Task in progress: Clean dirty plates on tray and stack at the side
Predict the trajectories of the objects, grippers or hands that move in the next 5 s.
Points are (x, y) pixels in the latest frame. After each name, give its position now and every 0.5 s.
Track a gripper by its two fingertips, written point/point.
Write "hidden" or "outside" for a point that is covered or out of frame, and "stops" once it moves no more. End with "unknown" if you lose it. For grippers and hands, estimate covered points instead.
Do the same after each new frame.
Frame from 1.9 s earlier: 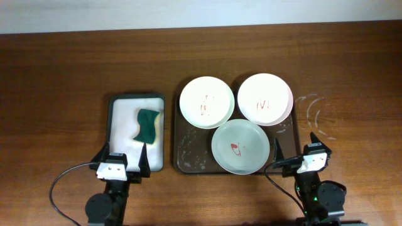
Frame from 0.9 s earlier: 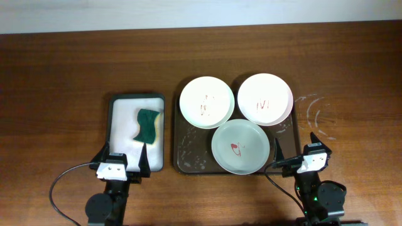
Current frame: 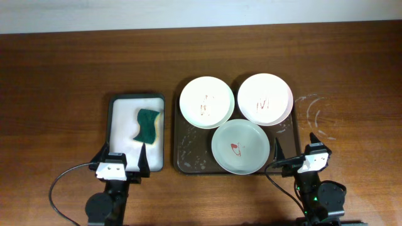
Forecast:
green and yellow sponge: (147, 126) (147, 126) (147, 126) (147, 128) (147, 130) (146, 132) (146, 134) (147, 130) (148, 125) (154, 125) (162, 129)
robot's left gripper: (109, 143)/(143, 145) (103, 143)/(138, 144) (107, 115)/(143, 119) (137, 122)/(158, 123) (140, 127)/(155, 128) (147, 131)/(147, 131) (144, 134)/(144, 134) (146, 135)/(146, 135) (147, 131)/(147, 131) (154, 130)/(154, 130) (165, 131)/(165, 131)
robot's right gripper: (276, 139)/(309, 134) (280, 141)/(314, 138) (273, 134)/(305, 130) (268, 132)/(298, 129) (263, 134)/(292, 132) (260, 139)/(285, 139) (263, 149)/(273, 150) (261, 151)/(262, 151) stops

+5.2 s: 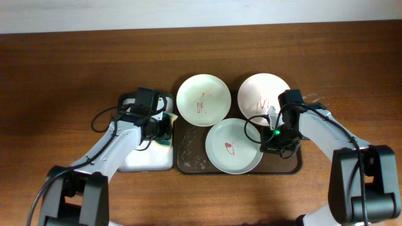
green and yellow sponge: (165, 130) (208, 121) (234, 139) (234, 143) (234, 137) (232, 140) (222, 136) (233, 137) (237, 139) (224, 137) (187, 132)
robot's left gripper: (165, 131)/(165, 131) (203, 121)/(203, 121) (233, 139)/(233, 139) (232, 143)/(232, 143) (231, 136)/(231, 136) (232, 140)/(232, 140) (219, 131)/(219, 131) (232, 127)/(232, 127) (238, 141)/(238, 141) (217, 141)/(217, 141) (185, 131)/(185, 131)

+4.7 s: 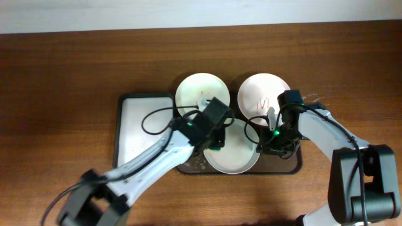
green and yellow sponge: (216, 134) (168, 131) (158, 134) (172, 134) (193, 134) (214, 134) (222, 141) (219, 144) (212, 146) (177, 137) (163, 134)
robot's left gripper: (213, 134)/(213, 134) (166, 128)/(166, 128) (152, 135)/(152, 135) (153, 132)/(153, 132) (162, 129)/(162, 129) (210, 134)/(210, 134) (221, 143)/(221, 143) (217, 133)/(217, 133) (218, 145)/(218, 145) (167, 132)/(167, 132) (161, 133)/(161, 133)
robot's right gripper: (257, 151)/(264, 152) (258, 151)/(262, 152) (260, 151)/(260, 151) (274, 133)/(275, 133) (267, 143)/(267, 143) (257, 154)/(258, 154) (257, 154)/(257, 154) (256, 154)/(256, 154) (257, 155)/(257, 155) (254, 153)/(258, 153) (256, 150)/(256, 150)

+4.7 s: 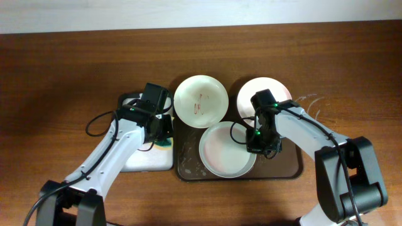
pale blue plate: (227, 149) (241, 139) (250, 125) (239, 118) (243, 114) (250, 105) (264, 102) (286, 107) (310, 114) (325, 118) (325, 117)
robot's right gripper: (254, 153)/(254, 153) (264, 141)/(264, 141) (278, 121)/(278, 121) (263, 115)/(263, 115) (267, 111)/(267, 111) (271, 104)/(271, 104) (270, 105)/(270, 105) (358, 123)/(359, 123) (337, 126)/(344, 132) (248, 109)/(261, 108) (221, 101)/(234, 98)

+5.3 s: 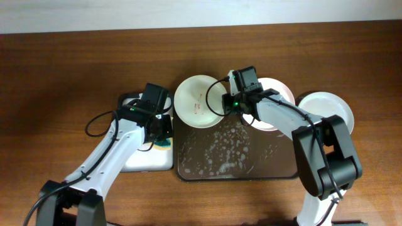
green and yellow sponge: (163, 134) (164, 133) (196, 136) (215, 141) (210, 137) (205, 134) (193, 133) (179, 132) (168, 132) (163, 133) (159, 134)
cream plate: (201, 101) (209, 134) (210, 138) (210, 139) (210, 137) (209, 140) (208, 141) (208, 141) (209, 138) (213, 125) (218, 112)
robot's left gripper: (161, 133)/(161, 133) (162, 132)/(162, 132) (194, 135)/(194, 135) (214, 141)/(214, 141) (208, 137)/(208, 137) (200, 132)/(200, 132) (209, 145)/(209, 145) (189, 134)/(189, 134) (159, 136)/(159, 136) (152, 143)/(152, 143) (153, 138)/(153, 138)
robot's right gripper: (224, 103)/(228, 103) (234, 129)/(234, 129) (235, 135)/(235, 135) (235, 135)/(236, 135) (236, 136)/(236, 136) (235, 137)/(235, 137) (236, 137)/(236, 137) (235, 138)/(235, 138) (233, 136)/(235, 135) (242, 123)/(242, 123) (245, 103)/(245, 103)

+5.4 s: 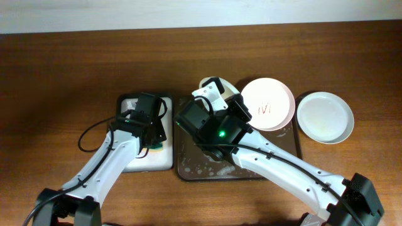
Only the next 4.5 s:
cream plate: (221, 101) (279, 94) (316, 106) (325, 116) stops
robot's left gripper: (150, 136)/(150, 136) (154, 132)/(154, 132) (157, 131)/(159, 131) (158, 129)/(159, 129) (147, 131)/(158, 129) (153, 132)/(153, 132) (141, 133)/(161, 129) (152, 134)/(152, 134) stops
robot's right gripper: (240, 96)/(240, 96) (294, 96)/(295, 96) (358, 118)/(358, 118) (327, 114)/(331, 117) (303, 111)/(307, 113) (300, 111)/(305, 113) (300, 111)/(305, 113) (293, 111)/(299, 113) (289, 90)/(299, 91) (288, 100)/(290, 100)

